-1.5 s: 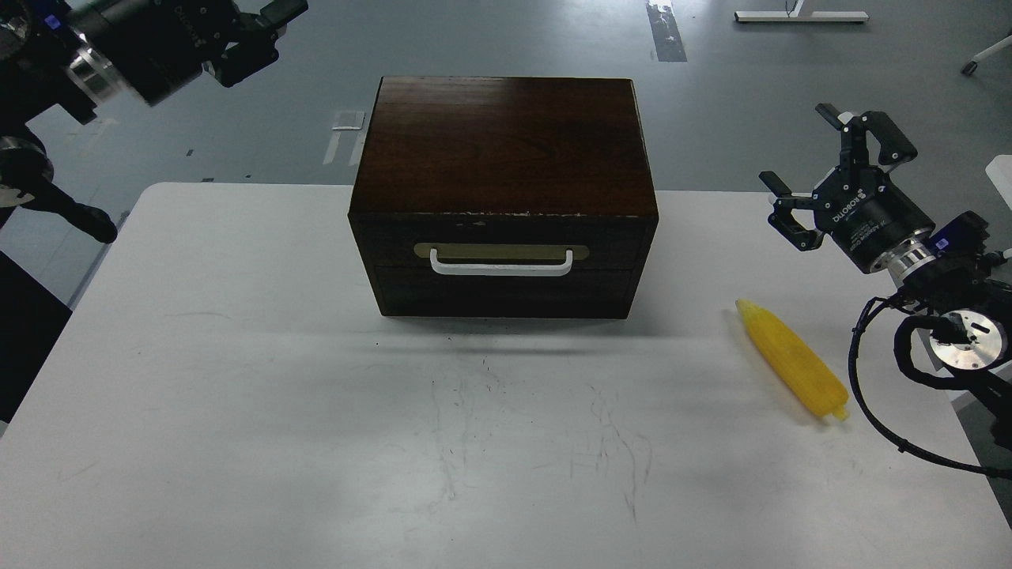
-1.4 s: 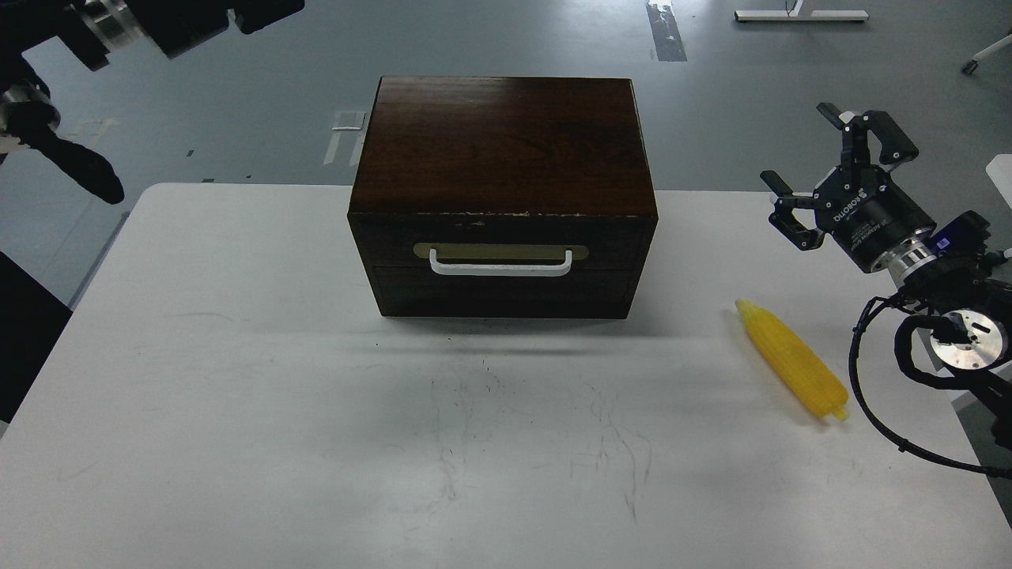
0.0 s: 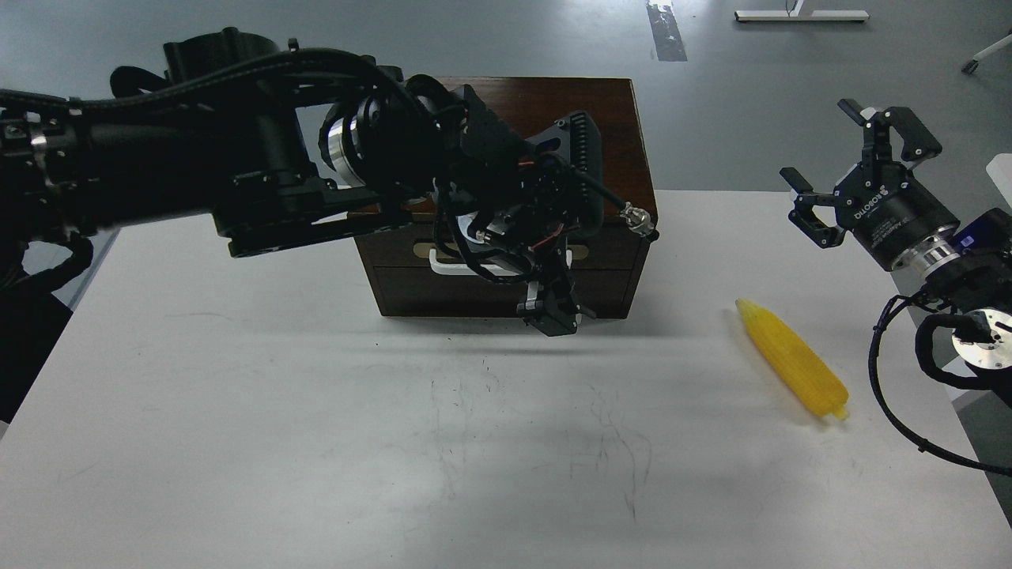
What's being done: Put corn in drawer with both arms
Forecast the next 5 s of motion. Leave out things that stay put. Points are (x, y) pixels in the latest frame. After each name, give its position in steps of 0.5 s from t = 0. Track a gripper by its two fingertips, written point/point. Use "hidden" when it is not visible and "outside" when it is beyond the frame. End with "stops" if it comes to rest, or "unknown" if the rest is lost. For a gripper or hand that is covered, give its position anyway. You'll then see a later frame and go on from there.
dark wooden drawer with white handle: (501, 248) (501, 248) (501, 248) (501, 248) (501, 248) (501, 249) (501, 256) (501, 271) stops
robot's left gripper: (589, 303)/(587, 224) (553, 303)/(550, 229) (542, 311)/(538, 239) (530, 317)/(526, 247) (516, 313)/(511, 244) (510, 321)/(506, 252) (511, 348)/(511, 277) (521, 384)/(528, 309) (526, 412)/(540, 334) (661, 314)/(633, 236) outside/(467, 23)
robot's right gripper: (852, 91)/(794, 155) (852, 93)/(794, 157) (853, 93)/(795, 156) (854, 94)/(796, 157) (854, 95)/(796, 158) (857, 94)/(799, 158) (859, 93)/(801, 157) (860, 94)/(802, 157) (860, 95)/(802, 159) (879, 92)/(820, 156) (906, 86)/(845, 151)

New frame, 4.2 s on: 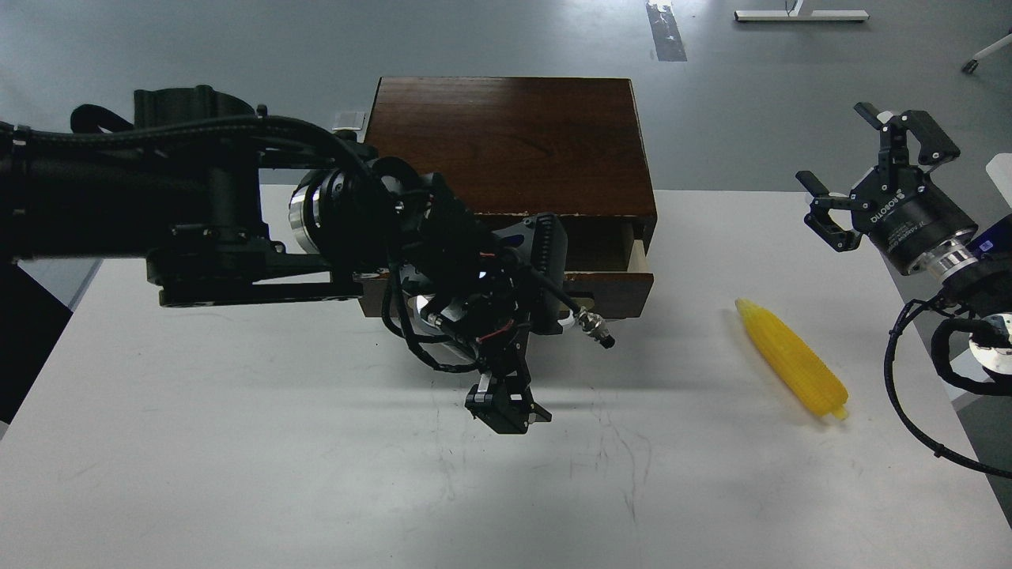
yellow corn cob: (794, 360) (794, 360) (794, 360) (794, 360) (794, 360) (794, 360) (794, 360) (788, 344) (759, 157) (671, 144) (568, 193)
robot's left gripper: (546, 400)/(554, 320) (645, 83)/(596, 90) outside/(352, 63) (251, 36)/(299, 109) (254, 36)/(302, 109) (254, 37)/(301, 110) (254, 45)/(300, 117) (252, 43)/(299, 115) (250, 38)/(298, 111) (249, 36)/(298, 109) (241, 30)/(291, 103)
robot's right gripper: (870, 95)/(811, 158) (890, 89)/(830, 154) (932, 74)/(865, 140) (929, 86)/(912, 149) (833, 288)/(882, 289) (798, 345)/(848, 334) (779, 359)/(824, 348) (778, 356)/(790, 353) (768, 171)/(781, 165) (584, 128)/(594, 112) (552, 203)/(555, 182)

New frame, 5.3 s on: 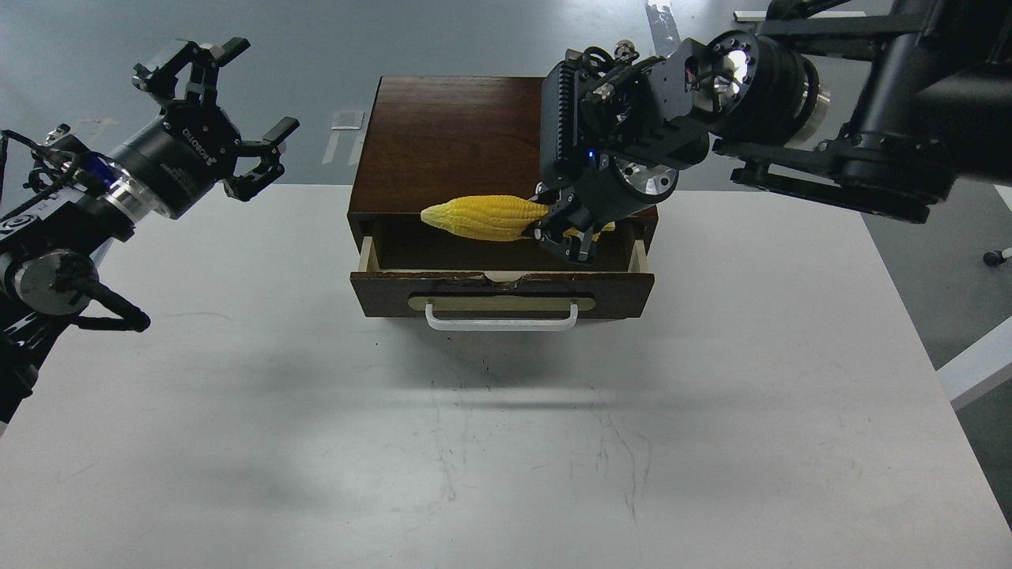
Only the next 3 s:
yellow corn cob: (511, 220) (506, 245) (508, 253) hidden hidden hidden hidden
robot's left gripper: (234, 28)/(284, 101) (227, 26)/(277, 100) (226, 26)/(277, 100) (226, 26)/(277, 100) (231, 25)/(282, 100) (247, 35)/(296, 108) (266, 56)/(313, 126)
robot's right gripper: (530, 225)/(531, 204) (525, 260)/(524, 220) (527, 264)/(526, 213) (527, 221)/(541, 143) (630, 50)/(675, 52) (801, 15)/(784, 88) (806, 96)/(763, 163)

